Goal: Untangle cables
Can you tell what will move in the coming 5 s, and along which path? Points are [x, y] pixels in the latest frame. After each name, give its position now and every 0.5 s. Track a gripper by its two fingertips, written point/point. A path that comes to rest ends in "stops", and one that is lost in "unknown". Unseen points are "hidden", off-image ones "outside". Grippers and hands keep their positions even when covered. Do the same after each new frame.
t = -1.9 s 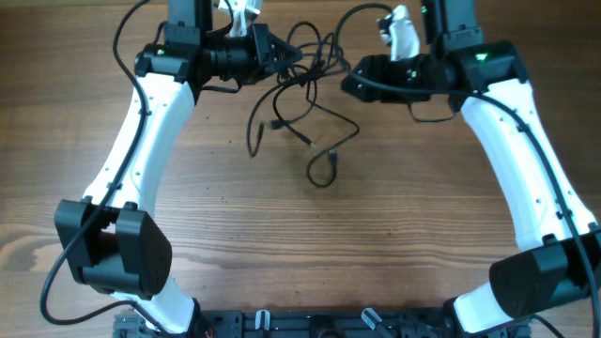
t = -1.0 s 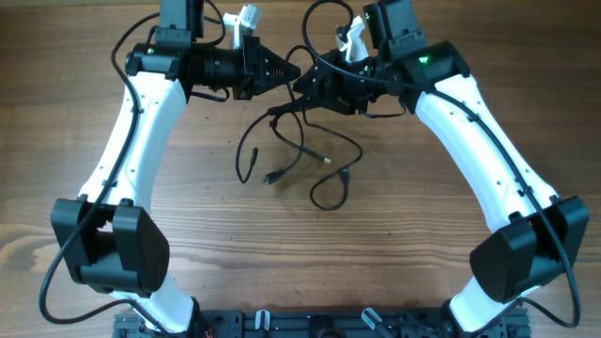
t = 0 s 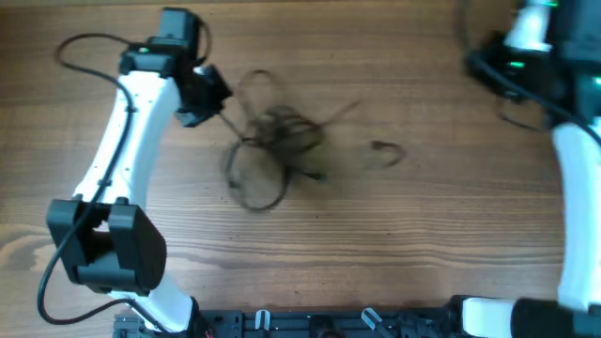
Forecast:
black cable with silver plug: [300, 134] [296, 113] [304, 131] [346, 120] [387, 108] [373, 133] [359, 158] [353, 152] [347, 146] [516, 83] [558, 109]
black cable: [268, 124] [284, 97] [296, 113] [283, 118] [269, 124] [274, 125] [279, 127] stops
coiled black cable: [270, 158] [282, 141] [295, 164] [303, 168] [312, 172] stops
robot's left gripper: [224, 108]/[224, 108] [276, 59]/[276, 59] [296, 65]/[296, 65] [300, 65]/[300, 65] [195, 111]/[195, 111] [204, 121]/[204, 121] [233, 126]/[233, 126] stops
robot's right gripper: [464, 60]/[464, 60] [396, 68]/[420, 72] [325, 80]/[347, 89] [323, 89]/[323, 89] [520, 49]/[521, 49] [466, 113]/[466, 113] [402, 101]/[427, 106] [311, 137]/[333, 131] [313, 115]/[313, 115] outside [575, 64]/[577, 66]

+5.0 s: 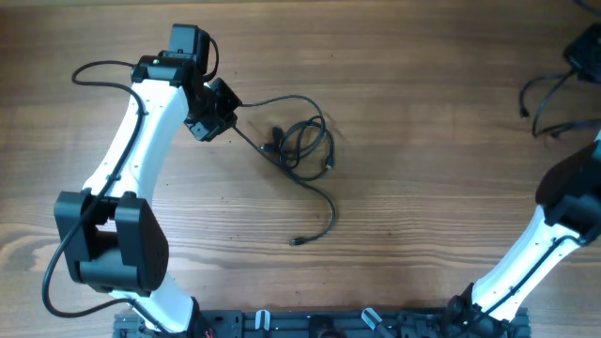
black cable with silver plug: [558, 109] [555, 140] [555, 146] stops
black cable: [282, 129] [288, 127] [288, 114] [286, 100] [279, 100] [271, 100] [277, 105] [369, 91] [588, 84] [573, 81] hidden
coiled black cable: [309, 174] [309, 174] [309, 177] [309, 181] [288, 160] [267, 139] [258, 131] stops
robot's left gripper: [234, 123]/[234, 123] [238, 117]/[238, 117] [255, 55]/[255, 55] [249, 39]/[249, 38] outside [238, 37]/[238, 37] [272, 46]/[272, 46] [220, 102]/[240, 72] [215, 106]/[236, 78] [221, 101]/[242, 72] [195, 95]/[216, 72]
robot's right gripper: [575, 64]/[577, 66] [553, 2]/[588, 33] [372, 49]/[414, 47] [317, 84]/[353, 84] [300, 104]/[329, 103] [286, 75]/[309, 64] [268, 73]/[283, 60] outside outside outside/[599, 32] [393, 23]/[426, 37]

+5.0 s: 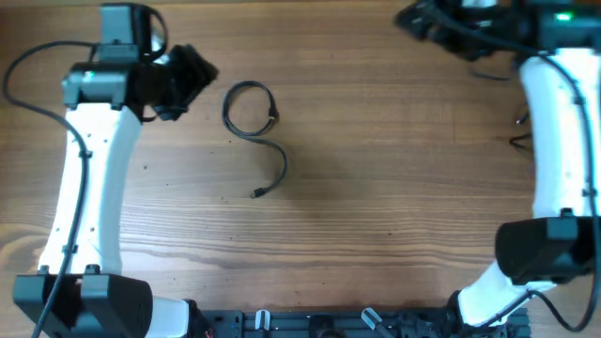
coiled black cable: [256, 131] [256, 131] [256, 131] [256, 131] [261, 133] [317, 81] [412, 45] [493, 43] [497, 42] stops
robot's left gripper: [195, 95]/[216, 72] [159, 107]/[173, 85] [158, 110]/[174, 85] [157, 111]/[174, 84] [155, 114]/[176, 83] [152, 120]/[179, 77] stops
robot's right gripper: [393, 23]/[426, 37] [265, 117]/[286, 120] [245, 132]/[269, 117] [264, 156]/[260, 128] [261, 141]/[261, 140] [271, 86]/[272, 85] outside [497, 16]/[539, 29] [442, 56]/[506, 32] [440, 97]/[501, 83] [414, 166]/[470, 142]

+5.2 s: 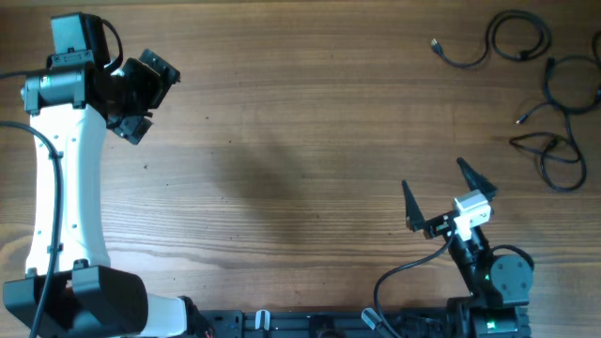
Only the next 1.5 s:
robot's left gripper: [152, 121]/[179, 79] [151, 121]/[178, 79] [148, 87]/[202, 78] [164, 167]/[215, 172]
robot's right gripper: [404, 183]/[455, 160] [397, 192]/[445, 168] stops

